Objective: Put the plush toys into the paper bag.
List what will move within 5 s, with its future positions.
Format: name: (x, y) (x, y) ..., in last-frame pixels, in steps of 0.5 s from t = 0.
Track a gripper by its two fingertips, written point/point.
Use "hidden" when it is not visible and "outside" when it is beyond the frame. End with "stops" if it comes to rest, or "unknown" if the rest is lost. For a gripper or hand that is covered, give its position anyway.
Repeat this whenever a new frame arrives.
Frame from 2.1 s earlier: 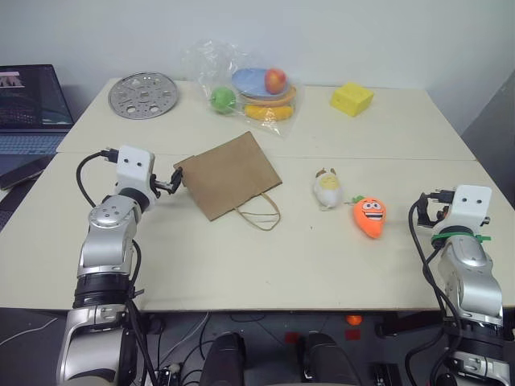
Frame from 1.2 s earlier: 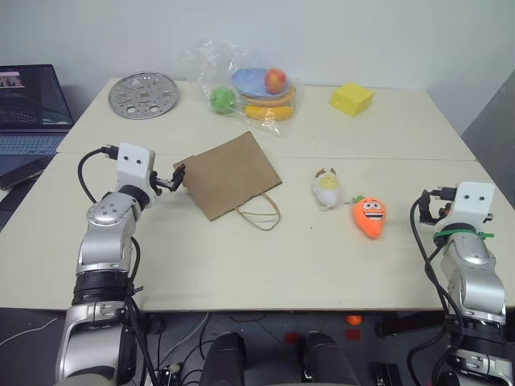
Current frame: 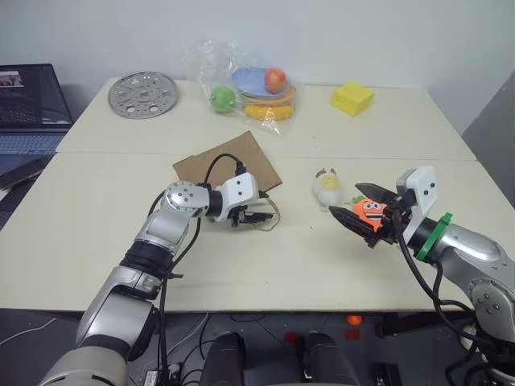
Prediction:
brown paper bag: (230, 176) (236, 174) (241, 177) (240, 183) (236, 171) (235, 160) (235, 162) (239, 164) stops
orange carrot plush toy: (369, 216) (369, 216) (369, 216) (369, 216) (369, 216) (369, 216) (369, 216) (369, 216) (370, 216) (370, 216) (352, 209)
left gripper: (268, 195)/(274, 216) (270, 179)/(272, 185) (269, 152)/(270, 156) (264, 142)/(265, 145) (232, 78)/(234, 83) (211, 41)/(215, 46) (229, 78)/(232, 83) (246, 107)/(248, 111) (250, 113)/(251, 117) (251, 117)/(253, 121) (253, 118)/(254, 122)
right gripper: (329, 207)/(356, 185) (325, 207)/(352, 184) (287, 191)/(294, 186) (260, 191)/(263, 188) (254, 195)/(257, 192) (254, 193)/(257, 190) (254, 185)/(257, 182) (293, 160)/(299, 156) (334, 171)/(345, 168) (359, 213)/(376, 211) (356, 222)/(366, 220)

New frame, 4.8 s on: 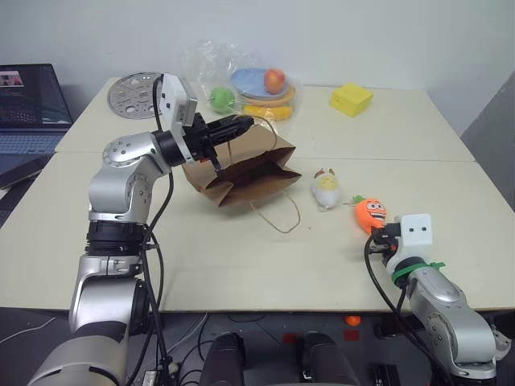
orange carrot plush toy: (370, 216) (325, 199) (279, 182) (251, 173) (242, 177) stops
white and yellow plush toy: (327, 189) hidden hidden (327, 189) (327, 189) (327, 188) (327, 188) (321, 181) (294, 182) (265, 170) (257, 166)
left gripper: (252, 118)/(253, 122) (254, 118)/(256, 122) (256, 118)/(258, 122) (259, 119)/(261, 123) (262, 120)/(263, 124) (262, 120)/(263, 124) (261, 121)/(263, 125) (260, 120)/(261, 124) (259, 120)/(261, 124) (261, 122)/(263, 126) (263, 125)/(264, 129)
right gripper: (373, 229)/(384, 228) (331, 212)/(339, 209) (289, 195)/(295, 191) (258, 178)/(268, 170) (244, 174)/(265, 158) (271, 183)/(290, 170) (309, 195)/(322, 188) (323, 194)/(330, 190) (301, 196)/(306, 191) (270, 179)/(275, 174) (258, 173)/(266, 166)

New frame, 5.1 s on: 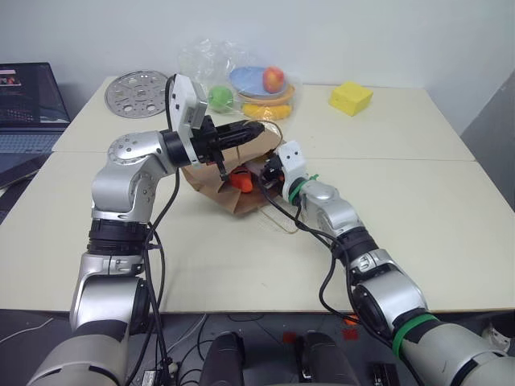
brown paper bag: (237, 170) (238, 171) (239, 171) (239, 171) (245, 167) (242, 189) (244, 189) (246, 188) (249, 188) (266, 190) (292, 193)
white and yellow plush toy: (257, 166) (268, 173) (264, 174) (263, 174) (265, 155) hidden hidden hidden (254, 172) hidden hidden
left gripper: (263, 125)/(265, 129) (264, 127)/(266, 131) (264, 128)/(266, 132) (262, 129)/(264, 133) (257, 92)/(258, 96) (234, 113)/(236, 117) (222, 135)/(236, 143) (220, 165)/(245, 177) (217, 196)/(253, 210) (240, 195)/(259, 202) (262, 190)/(272, 195)
right gripper: (257, 173)/(265, 166) (259, 183)/(284, 163) (259, 232)/(283, 208) (280, 230)/(284, 226) (286, 164)/(291, 160) (245, 161)/(249, 156) (261, 171)/(269, 155) (282, 177)/(294, 153) (303, 183)/(320, 151) (325, 184)/(342, 152) (352, 184)/(368, 152)

